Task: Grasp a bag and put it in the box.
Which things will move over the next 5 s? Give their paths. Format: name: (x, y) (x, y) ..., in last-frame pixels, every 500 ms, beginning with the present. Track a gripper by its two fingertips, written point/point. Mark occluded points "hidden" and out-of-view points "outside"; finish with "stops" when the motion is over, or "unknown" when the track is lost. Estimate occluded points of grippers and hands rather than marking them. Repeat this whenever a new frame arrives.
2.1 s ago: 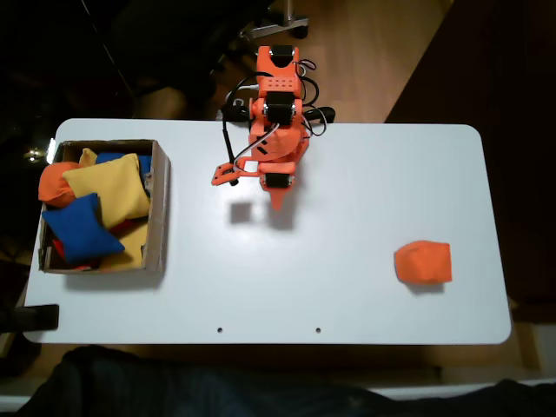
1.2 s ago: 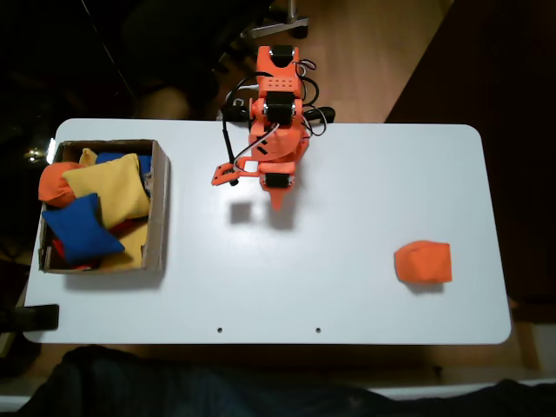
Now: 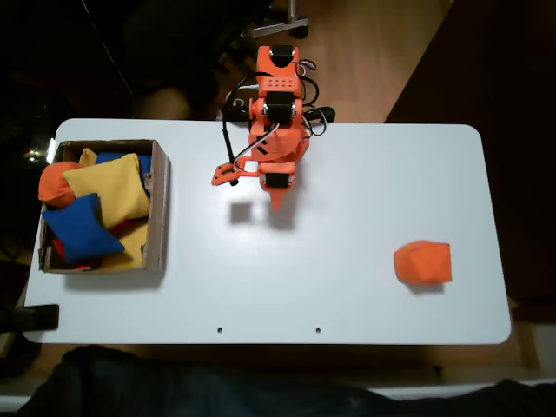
gripper: (278, 210)/(278, 211) (278, 210)/(278, 211) (278, 210)/(278, 211) (278, 210)/(278, 211) (278, 210)/(278, 211) (278, 210)/(278, 211) (278, 210)/(278, 211) (278, 210)/(278, 211) (278, 212)/(278, 212) (278, 220)/(278, 222) (277, 223)/(277, 225)

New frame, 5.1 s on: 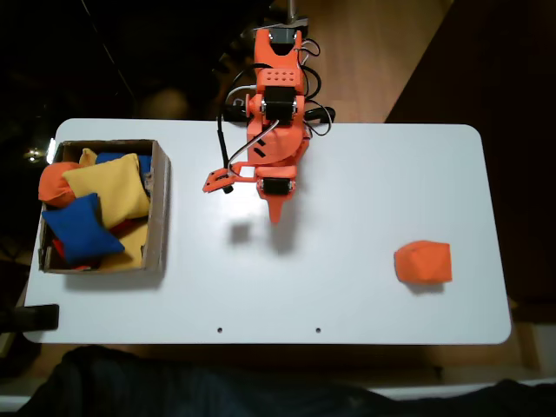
gripper: (277, 223)/(276, 225) (274, 224)/(274, 224) (278, 222)/(278, 222) (285, 233)/(285, 233) (290, 245)/(290, 245) (297, 257)/(297, 257) (322, 262)/(322, 262) (357, 262)/(357, 262) (397, 254)/(397, 254) (421, 251)/(421, 251) (441, 236)/(441, 236)

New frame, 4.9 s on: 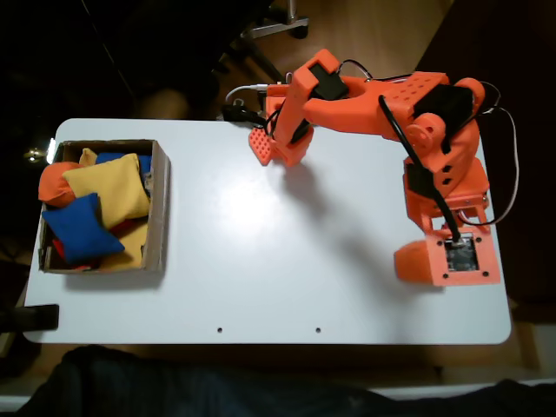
gripper: (438, 239)/(438, 239) (441, 225)/(441, 225) (429, 221)/(430, 221) (422, 221)/(422, 221) (434, 230)/(434, 230) (440, 236)/(440, 236) (424, 237)/(441, 231) (416, 235)/(436, 227) (415, 235)/(443, 223) (410, 238)/(450, 221) (414, 249)/(457, 229)

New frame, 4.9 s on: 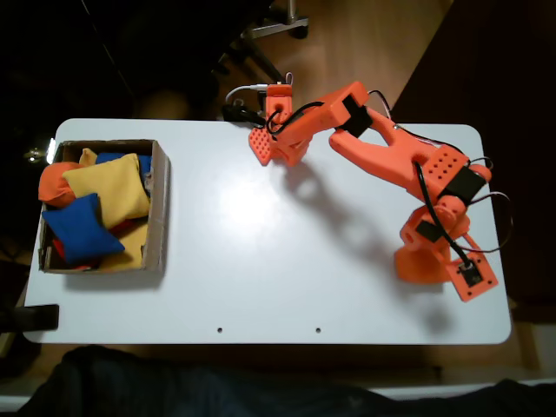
gripper: (413, 246)/(456, 227) (413, 256)/(452, 233) (411, 265)/(449, 240) (410, 268)/(448, 242) (411, 270)/(449, 244) (413, 270)/(451, 244) (410, 269)/(446, 243) (408, 270)/(443, 245) (406, 272)/(440, 247) (412, 274)/(443, 251) (415, 271)/(437, 255)

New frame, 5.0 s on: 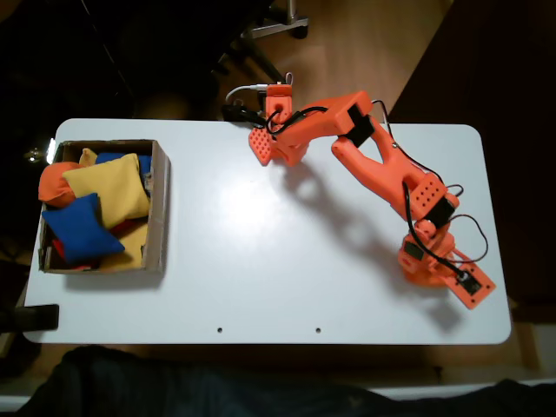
orange bean bag: (427, 264) (428, 264) (429, 265) (430, 265) (424, 261) (428, 255) (430, 248) (427, 237) (417, 230) (404, 225) (376, 228)
gripper: (415, 271)/(437, 255) (417, 271)/(434, 258) (418, 269)/(431, 259) (418, 267)/(429, 259) (418, 264)/(430, 255) (421, 259)/(435, 250) (421, 249)/(436, 241) (418, 239)/(434, 230) (408, 227)/(426, 219) (391, 219)/(410, 211) (369, 228)/(390, 223)

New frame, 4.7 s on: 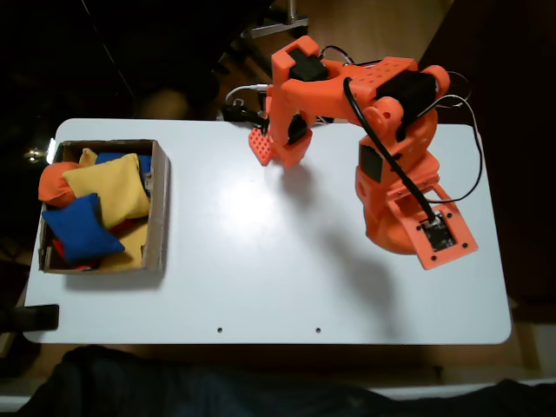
orange bean bag: (399, 223) (360, 230) (322, 238) (279, 243) (224, 241) (191, 229) (158, 218) (130, 207) (101, 197) (88, 197) (73, 203)
gripper: (383, 221)/(403, 214) (358, 232)/(379, 228) (319, 242)/(340, 243) (278, 241)/(299, 244) (219, 235)/(239, 243) (189, 226)/(206, 237) (159, 215)/(174, 228) (123, 201)/(136, 216) (102, 196)/(112, 212) (93, 199)/(102, 215) (74, 206)/(82, 222)

